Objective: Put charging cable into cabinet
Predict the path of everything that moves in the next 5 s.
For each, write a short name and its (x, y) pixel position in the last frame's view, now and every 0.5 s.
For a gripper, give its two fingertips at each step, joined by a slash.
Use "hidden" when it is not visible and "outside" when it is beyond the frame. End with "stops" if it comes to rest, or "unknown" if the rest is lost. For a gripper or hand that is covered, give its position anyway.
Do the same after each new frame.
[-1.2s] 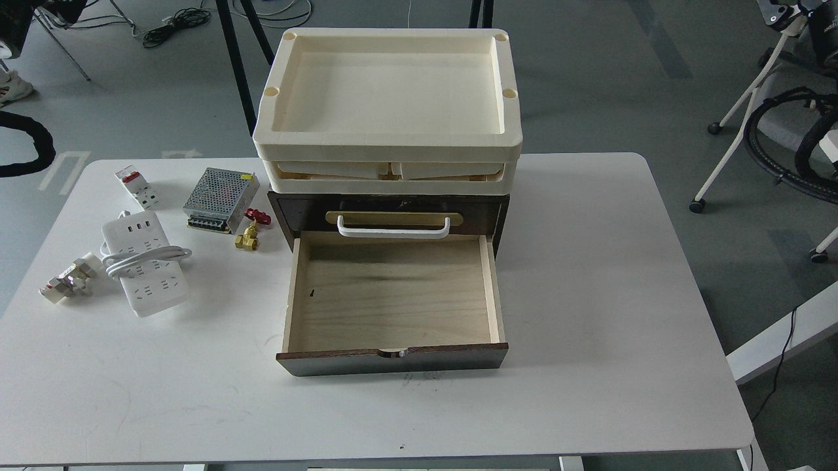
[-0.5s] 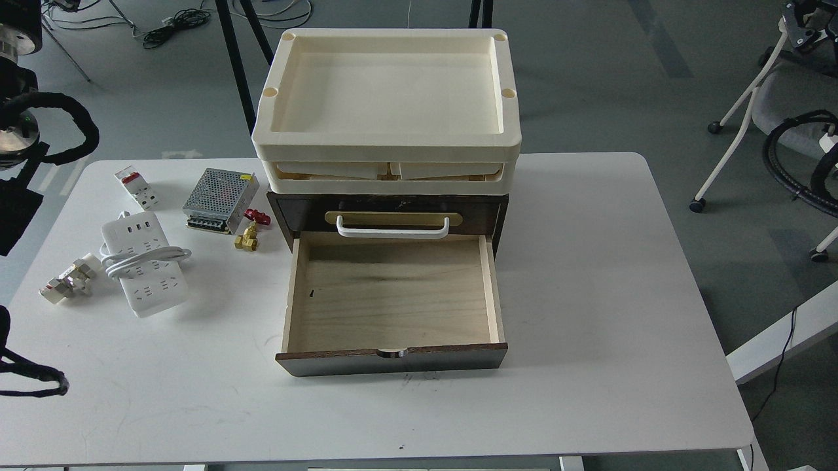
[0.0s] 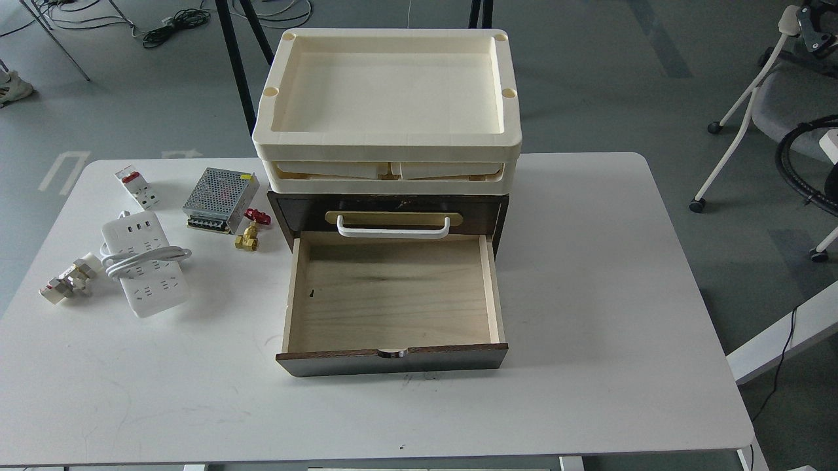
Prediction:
white power strip with coiled cable: (144, 263) (144, 263) (144, 263) (144, 263) (144, 263) (144, 263) (145, 263) (148, 262) (150, 262) (164, 242) (171, 259)
robot's left gripper: outside outside (119, 111)/(68, 88) (121, 282)/(78, 252) (159, 275)/(123, 248) (161, 269)/(132, 244) (159, 263)/(136, 244) (155, 272)/(140, 260) (148, 259)/(148, 259) (148, 223)/(148, 223) (70, 208)/(70, 208)

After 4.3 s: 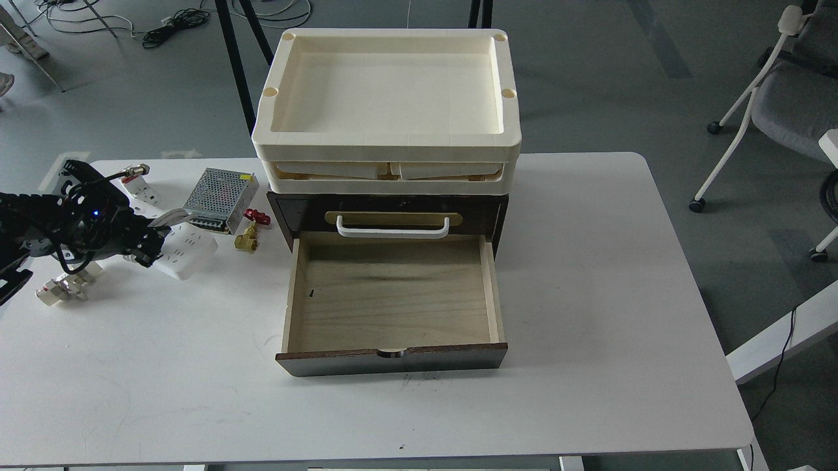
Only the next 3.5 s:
white power strip with coiled cable: (162, 237) (169, 254) (176, 271) (301, 276) (397, 273) (366, 276) (362, 281) (396, 301)
robot's left gripper: (158, 234)/(158, 234) (93, 199)/(93, 199) (132, 259)/(132, 259) (292, 258)/(292, 258) (373, 260)/(373, 260) (345, 266)/(345, 266) (337, 271)/(336, 272) (349, 269)/(330, 275)

